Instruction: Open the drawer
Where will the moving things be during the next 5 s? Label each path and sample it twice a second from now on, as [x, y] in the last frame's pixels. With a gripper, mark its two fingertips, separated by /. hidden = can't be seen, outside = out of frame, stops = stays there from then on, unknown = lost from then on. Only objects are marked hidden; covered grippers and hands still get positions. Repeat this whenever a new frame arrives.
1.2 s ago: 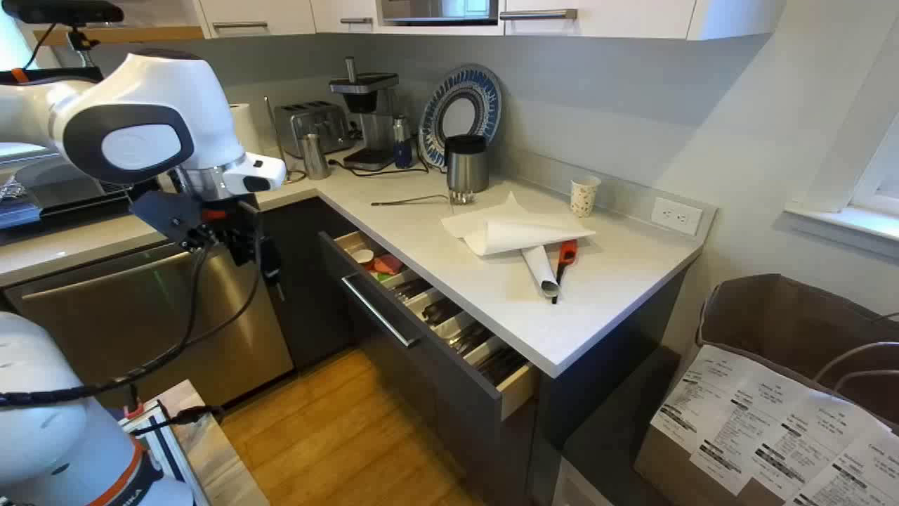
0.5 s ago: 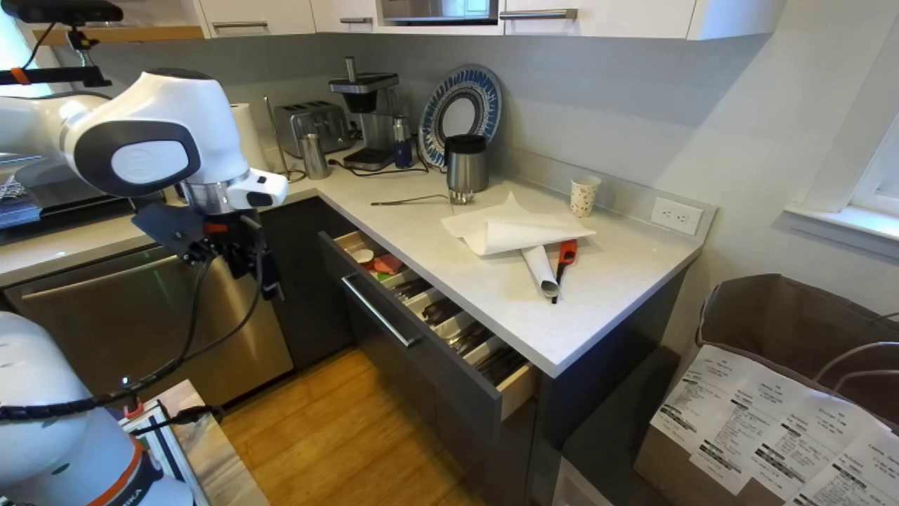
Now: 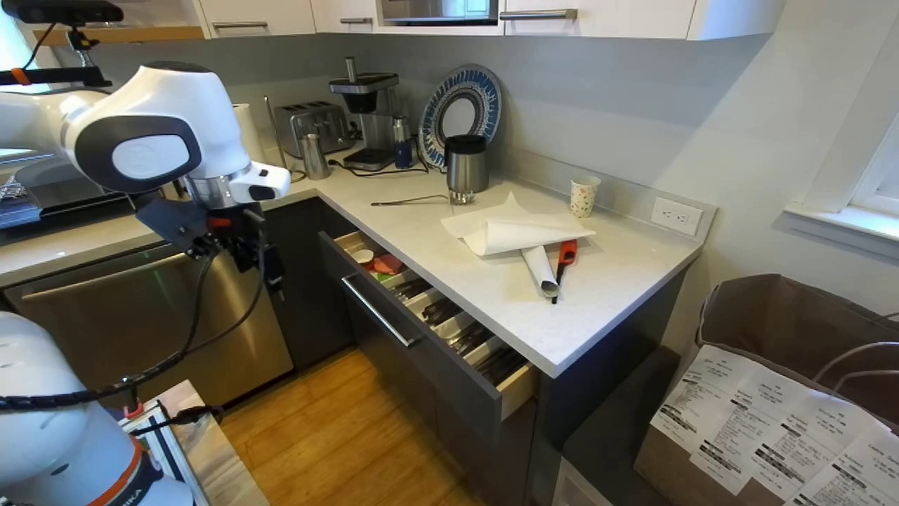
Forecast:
gripper: [279, 292]/[250, 273] [337, 272]/[310, 256] [367, 269]/[351, 258] [376, 272]/[373, 271] [385, 275]/[385, 274] [386, 273]/[386, 273] [391, 273]/[390, 273] [395, 282]/[395, 282] [400, 285]/[400, 285] [392, 291]/[392, 291] [370, 292]/[370, 292]

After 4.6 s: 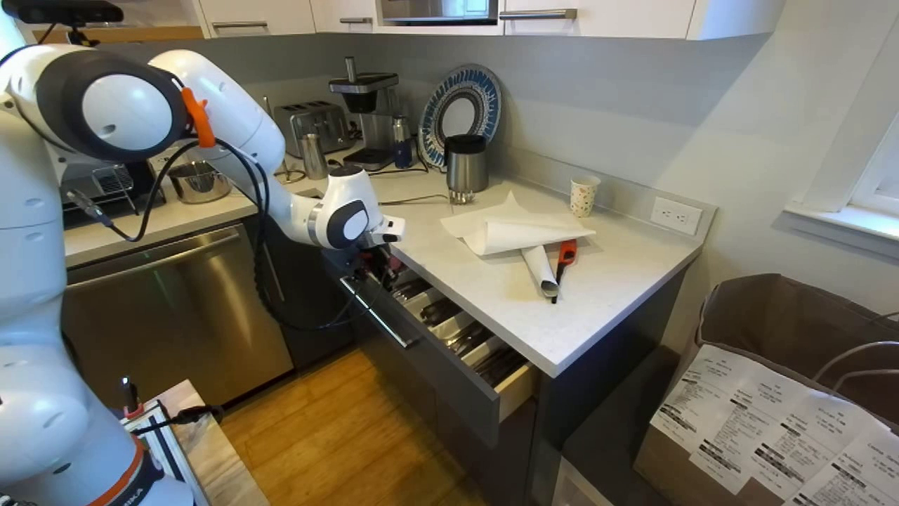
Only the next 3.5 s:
dark gray cutlery drawer: [426, 327] [412, 336] [393, 347] [384, 353] [375, 359] stops
gripper: [390, 291]/[390, 291] [363, 294]/[362, 294] [324, 310]/[324, 310] [303, 314]/[302, 314] [289, 314]/[288, 314] [318, 300]/[317, 300] [340, 263]/[326, 257] [335, 249]/[319, 241]

